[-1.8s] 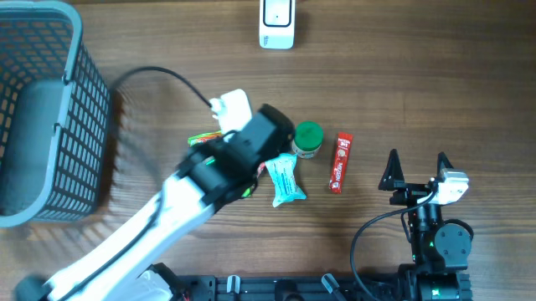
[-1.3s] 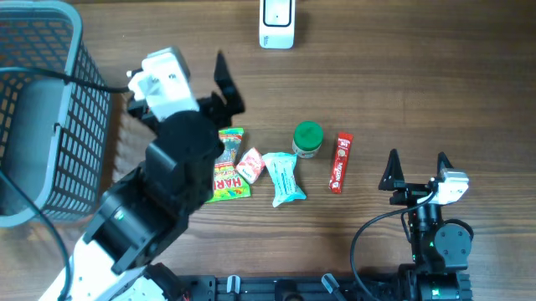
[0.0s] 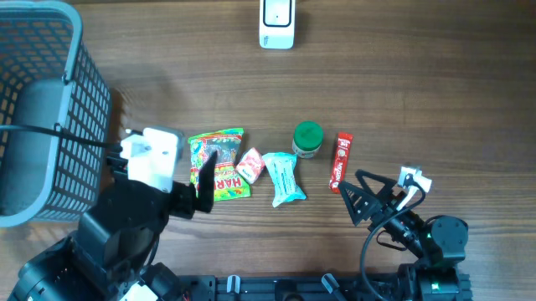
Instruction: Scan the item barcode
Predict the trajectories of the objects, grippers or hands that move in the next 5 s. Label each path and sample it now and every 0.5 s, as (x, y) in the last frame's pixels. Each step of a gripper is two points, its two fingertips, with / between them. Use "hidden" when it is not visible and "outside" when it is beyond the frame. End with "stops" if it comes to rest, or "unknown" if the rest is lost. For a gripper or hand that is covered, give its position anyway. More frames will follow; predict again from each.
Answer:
light blue packet: (284, 178) (284, 178) (284, 178) (284, 178) (284, 178) (284, 178) (284, 178) (284, 178) (284, 178) (283, 186) (281, 191)
robot's left gripper: (155, 139)/(213, 155) (171, 155)/(224, 179) (172, 160)/(223, 185) stops
robot's right gripper: (341, 185)/(356, 174) (338, 190)/(351, 182) (318, 166)/(357, 173) (297, 151)/(334, 166) (299, 133)/(329, 161) (289, 121)/(318, 150) (287, 125)/(314, 152) (291, 132)/(318, 157) (290, 136)/(310, 150) (292, 148)/(314, 160) (296, 146)/(316, 155)

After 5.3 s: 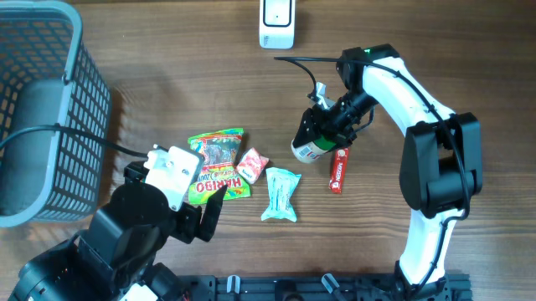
small jar with green lid: (315, 145) hidden hidden hidden hidden (292, 8) (325, 19) (400, 38) hidden (499, 100) (487, 107)
robot's right gripper: (296, 145)/(314, 152) (285, 75)/(308, 78) (268, 21)/(294, 22) outside (274, 9)/(298, 4) (274, 15)/(297, 9) (309, 25)/(330, 21) (404, 49)/(427, 58) (460, 73)/(471, 94) (505, 85)/(508, 110) (486, 94)/(484, 126)

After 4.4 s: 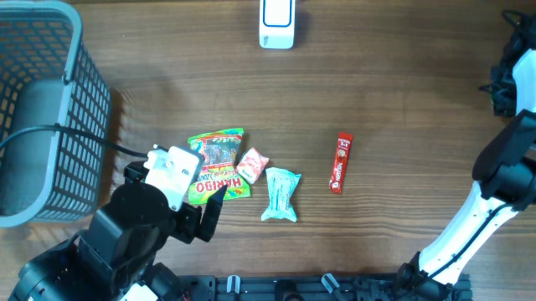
small jar with green lid: (501, 99) (484, 105) (507, 115) stops
red Nescafe stick sachet: (340, 163) (340, 163) (340, 163) (340, 163) (340, 163) (341, 164) (313, 175) (279, 158) (268, 141) (280, 142) (303, 145)
robot's right gripper: (506, 87)/(509, 112) (483, 92)/(482, 120) (508, 96)/(510, 133) (431, 68)/(459, 103) (324, 133)/(358, 143) (326, 158)/(355, 164) (318, 178)/(319, 178) (268, 154)/(268, 154) (263, 135)/(263, 135) (282, 145)/(282, 145) (303, 137)/(337, 141)

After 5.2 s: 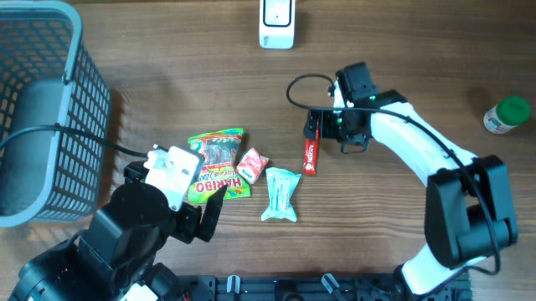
red Nescafe stick sachet: (312, 146) (311, 146) (310, 146) (311, 150) (312, 155) (248, 154) (229, 155) (234, 142) (240, 119) (253, 61) (265, 28)
robot's right gripper: (304, 129)/(339, 134) (305, 141)/(337, 146) (303, 152)/(328, 150) (319, 146)/(321, 145) (309, 157)/(310, 157) (242, 154)/(243, 154) (228, 151)/(228, 151) (234, 139)/(234, 139) (232, 115)/(233, 115) (252, 51)/(253, 52) (266, 21)/(266, 21)

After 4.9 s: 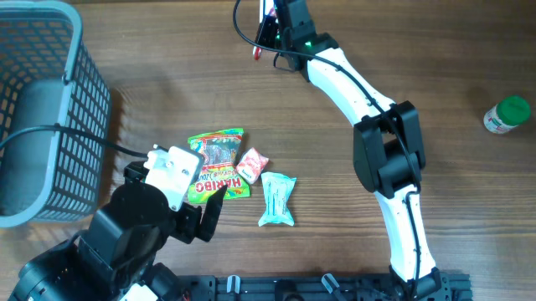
red Nescafe stick sachet: (265, 32) (282, 35) (331, 67) (419, 99) (459, 126) hidden (458, 130) stops
light blue packet: (277, 199) (277, 199) (277, 199) (277, 199) (277, 199) (277, 199) (277, 199) (277, 199) (282, 193) (283, 171) (269, 156)
robot's left gripper: (171, 162)/(222, 188) (171, 162)/(222, 188) (171, 162)/(222, 188) (171, 162)/(222, 188) (171, 162)/(222, 188) (171, 162)/(222, 188) (171, 162)/(222, 188) (171, 162)/(222, 188) (171, 162)/(222, 188) (171, 162)/(222, 188) (143, 160)/(200, 171)
robot's right gripper: (263, 28)/(264, 28) (277, 25)/(278, 25) (346, 59)/(346, 60) (434, 100)/(435, 100) (452, 87)/(477, 115) (365, 88)/(403, 111) (282, 157)/(322, 166) (248, 199)/(288, 198) (279, 203)/(293, 203) (279, 170)/(290, 171) (263, 162)/(271, 164)

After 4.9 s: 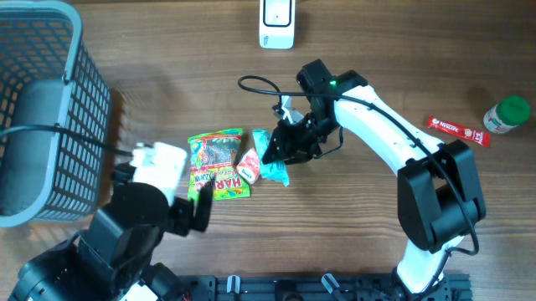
light blue packet: (271, 157) (262, 153) (254, 150) (270, 151) (284, 154) (285, 154) (284, 152) (284, 151) (285, 151) (284, 158) (260, 202)
robot's left gripper: (156, 161)/(211, 180) (108, 186)/(164, 177) (98, 200)/(147, 180) (99, 200)/(148, 180) stops
robot's right gripper: (264, 162)/(273, 164) (252, 160)/(257, 163) (246, 151)/(248, 152) (259, 155)/(276, 156) (277, 141)/(316, 139) (291, 146)/(323, 130) (293, 175)/(321, 152) (275, 182)/(302, 157) (284, 177)/(297, 150) (297, 177)/(298, 177) (272, 169)/(273, 169)

